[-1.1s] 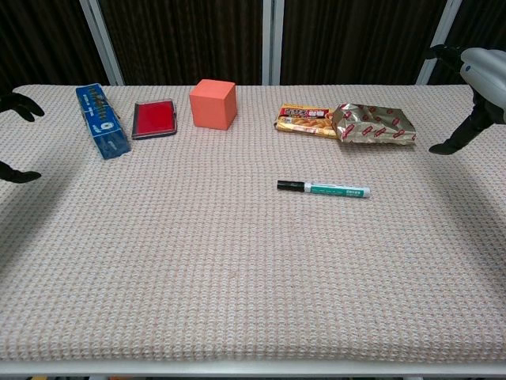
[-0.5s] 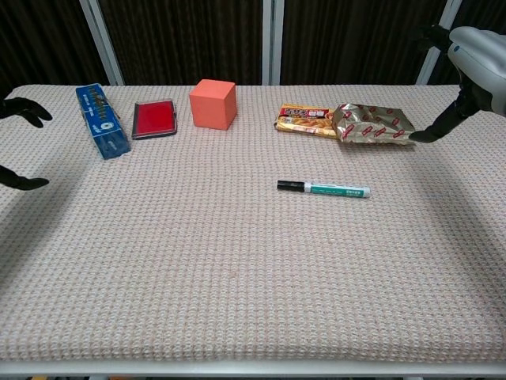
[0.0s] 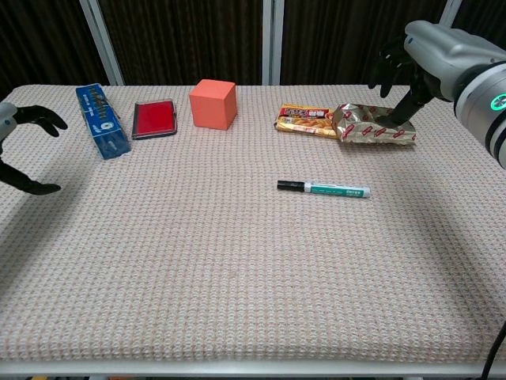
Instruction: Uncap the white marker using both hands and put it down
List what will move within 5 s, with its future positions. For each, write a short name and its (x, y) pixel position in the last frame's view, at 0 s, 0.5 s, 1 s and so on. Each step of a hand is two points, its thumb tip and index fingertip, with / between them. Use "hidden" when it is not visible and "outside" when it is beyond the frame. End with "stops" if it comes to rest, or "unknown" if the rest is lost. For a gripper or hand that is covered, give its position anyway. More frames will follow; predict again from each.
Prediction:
white marker with green label: (329, 189) (329, 189) (329, 189) (329, 189) (329, 189) (329, 189) (330, 191) (333, 138) (294, 88) (265, 94) (238, 106)
black marker cap: (291, 186) (291, 186) (291, 186) (291, 186) (291, 186) (291, 185) (292, 187) (295, 135) (255, 91) (226, 97) (201, 108)
left robot hand: (59, 188)/(66, 127) (75, 191)/(84, 132) (80, 191)/(89, 133) (80, 192)/(89, 135) (79, 193)/(88, 137) (78, 195)/(88, 139) (79, 197)/(88, 141) (102, 165)/(111, 108) (163, 113)/(166, 68) (184, 106)/(183, 75) (182, 120)/(182, 94)
right robot hand: (377, 120)/(371, 86) (370, 180)/(361, 157) (359, 190)/(351, 172) (355, 193)/(345, 175) (355, 198)/(343, 180) (353, 200)/(341, 183) (353, 203)/(342, 186) (363, 150)/(349, 132) (321, 98)/(313, 80) (289, 103)/(279, 86) (263, 117)/(253, 98)

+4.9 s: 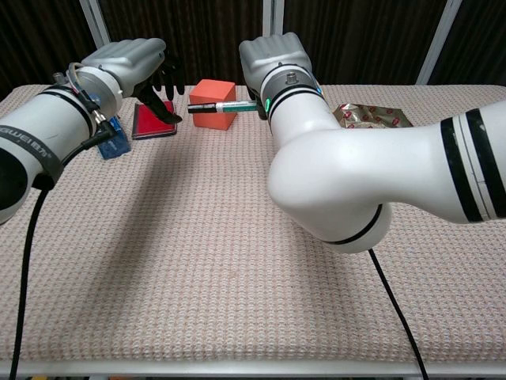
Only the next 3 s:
white marker with green label: (240, 106) (231, 108) (229, 108) (236, 106) (271, 113) (300, 154) (311, 180)
black marker cap: (202, 108) (193, 109) (191, 110) (186, 105) (138, 119) (126, 167) (130, 186)
left robot hand: (181, 120)/(181, 93) (191, 124)/(188, 100) (191, 120)/(187, 103) (187, 113)/(182, 99) (139, 128)/(132, 113) (127, 176)/(119, 161) (96, 170)/(92, 126)
right robot hand: (264, 116)/(254, 98) (254, 120)/(244, 101) (252, 120)/(243, 101) (260, 117)/(250, 98) (298, 126)/(286, 107) (325, 166)/(313, 146) (358, 155)/(354, 99)

